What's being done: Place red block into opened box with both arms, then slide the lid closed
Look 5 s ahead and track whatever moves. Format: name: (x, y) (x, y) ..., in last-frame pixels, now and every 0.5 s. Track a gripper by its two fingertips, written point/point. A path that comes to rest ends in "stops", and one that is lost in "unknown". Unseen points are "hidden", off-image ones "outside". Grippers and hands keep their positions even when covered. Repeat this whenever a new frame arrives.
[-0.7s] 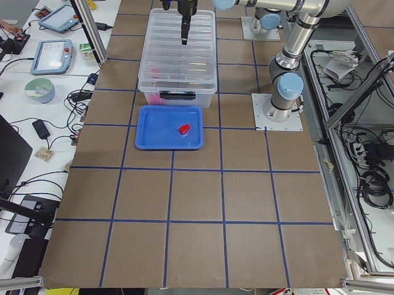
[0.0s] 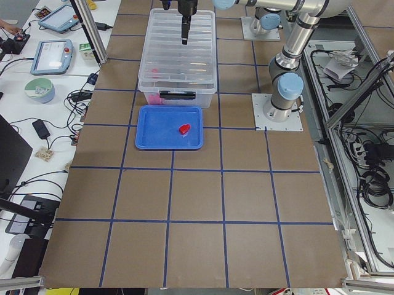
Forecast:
red block: (184, 129) (184, 129) (184, 129) (184, 129) (184, 129) (184, 128) (183, 127) (183, 126) (176, 97) (181, 72) (185, 76)
clear ribbed plastic lid: (179, 45) (179, 45) (179, 44) (180, 38) (180, 33) (181, 29) (181, 26) (182, 23) stops
left gripper: (185, 45)/(185, 42) (181, 77)/(181, 73) (180, 103)/(179, 98) (185, 117)/(181, 112) (190, 132)/(183, 126) (188, 133)/(183, 127) (186, 131)/(181, 126) (183, 130)/(180, 125) (174, 101)/(172, 97) (178, 77)/(177, 72) (181, 80)/(180, 76)

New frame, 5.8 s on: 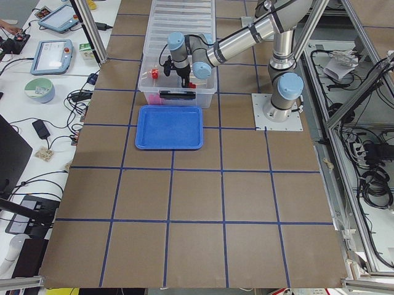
clear ribbed plastic lid: (182, 22) (182, 22) (182, 22) (182, 22) (182, 22) (182, 22) (181, 25) (181, 29) (180, 40) (180, 47) (180, 47)
left gripper: (186, 88)/(185, 84) (183, 80)/(182, 76) (180, 72)/(180, 68) (177, 64)/(177, 60) (180, 59)/(180, 55) (183, 53)/(183, 50) (185, 50)/(185, 47) stops
right gripper: outside outside outside outside outside outside outside (182, 4)/(182, 1) (182, 11)/(182, 8) stops

